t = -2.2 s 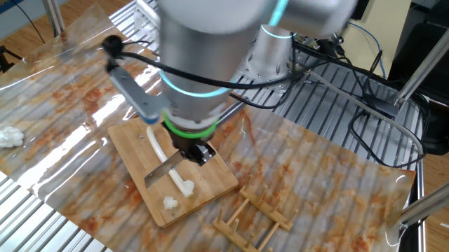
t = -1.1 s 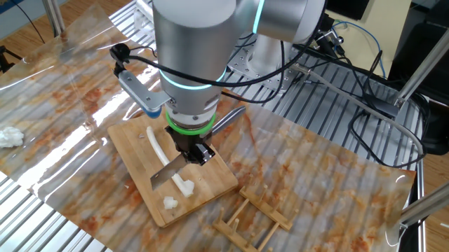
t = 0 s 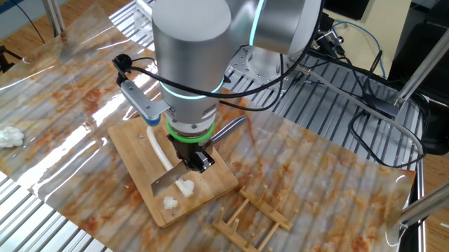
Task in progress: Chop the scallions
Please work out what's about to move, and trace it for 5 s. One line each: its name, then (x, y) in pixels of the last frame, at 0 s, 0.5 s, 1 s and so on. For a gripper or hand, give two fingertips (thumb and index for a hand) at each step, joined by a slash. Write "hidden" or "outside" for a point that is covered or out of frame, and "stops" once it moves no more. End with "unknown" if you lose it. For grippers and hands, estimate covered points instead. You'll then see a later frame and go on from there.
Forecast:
steel cleaver: (195, 156) (194, 163) (195, 164) (195, 166) (196, 170) (196, 173) (196, 168) (196, 158) (195, 157) (195, 165) (194, 168)
gripper: (190, 167)/(190, 167) (190, 173)/(189, 173) (190, 175)/(190, 175) (191, 176)/(191, 176) (193, 181)/(193, 180) (192, 183)/(192, 183) (192, 180)/(192, 179) (191, 167)/(191, 167) (191, 168)/(191, 168) (190, 176)/(190, 176) (190, 178)/(190, 177)

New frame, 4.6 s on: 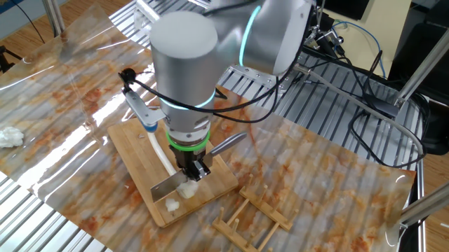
steel cleaver: (194, 167) (194, 168) (194, 165) (196, 155) (194, 155) (193, 156) (192, 157) (191, 157) (190, 155) (188, 152) (188, 157)
gripper: (190, 178)/(190, 177) (190, 178)/(190, 177) (190, 174)/(190, 174) (191, 165)/(190, 165) (188, 165)/(188, 165) (186, 166)/(186, 166) (186, 166)/(186, 166) (186, 165)/(186, 164) (180, 159)/(180, 158) (184, 161)/(183, 161) (185, 164)/(185, 164)

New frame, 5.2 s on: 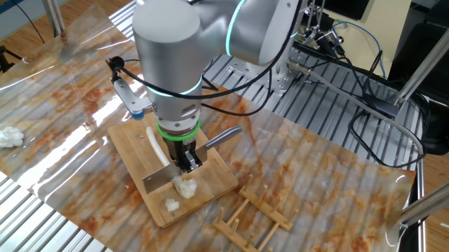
steel cleaver: (188, 160) (190, 163) (190, 162) (188, 155) (186, 152) (186, 157) (186, 159) (184, 150) (182, 146) (182, 153) (182, 155)
gripper: (184, 169)/(184, 169) (186, 172)/(186, 172) (185, 170)/(185, 170) (181, 160)/(180, 159) (182, 165)/(181, 165) (183, 169)/(182, 168) (182, 167)/(182, 167) (180, 156)/(180, 156) (177, 156)/(177, 156) (178, 163)/(178, 163) (179, 164)/(179, 164)

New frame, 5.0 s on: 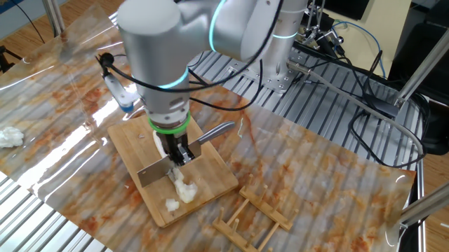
steel cleaver: (182, 155) (182, 141) (177, 140) (177, 141) (178, 146) (178, 146) (179, 141) stops
gripper: (179, 164)/(179, 164) (179, 151)/(178, 150) (174, 150)/(174, 150) (174, 154)/(174, 153) (176, 155)/(176, 155) (176, 154)/(175, 154) (175, 146)/(175, 146) (174, 143)/(174, 143) (177, 149)/(176, 149) (175, 150)/(175, 150) (169, 154)/(169, 154)

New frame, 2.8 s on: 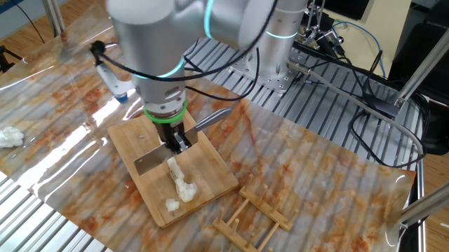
gripper: (175, 151)/(175, 151) (173, 143)/(173, 142) (176, 146)/(176, 146) (176, 150)/(176, 149) (172, 152)/(172, 152) (164, 159)/(163, 159) (149, 169)/(149, 169) (134, 177)/(134, 177) (124, 181)/(124, 181) stops

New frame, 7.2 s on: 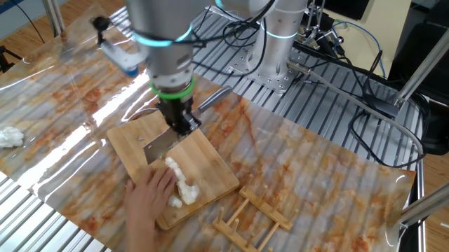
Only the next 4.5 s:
steel cleaver: (184, 125) (184, 122) (184, 122) (184, 122) (188, 124) (188, 125) (183, 128) (178, 131) (175, 133) (175, 138)
human hand: (130, 181)/(149, 166) (133, 170)/(150, 157) (141, 170)/(159, 160) (145, 200)/(156, 188) outside outside outside outside outside outside
gripper: (182, 134)/(182, 134) (183, 132)/(183, 132) (185, 132)/(184, 132) (185, 132)/(185, 132) (185, 135)/(185, 135) (182, 136)/(182, 136) (174, 137)/(174, 137) (173, 140)/(173, 140) (171, 142)/(171, 142) (171, 149)/(171, 149)

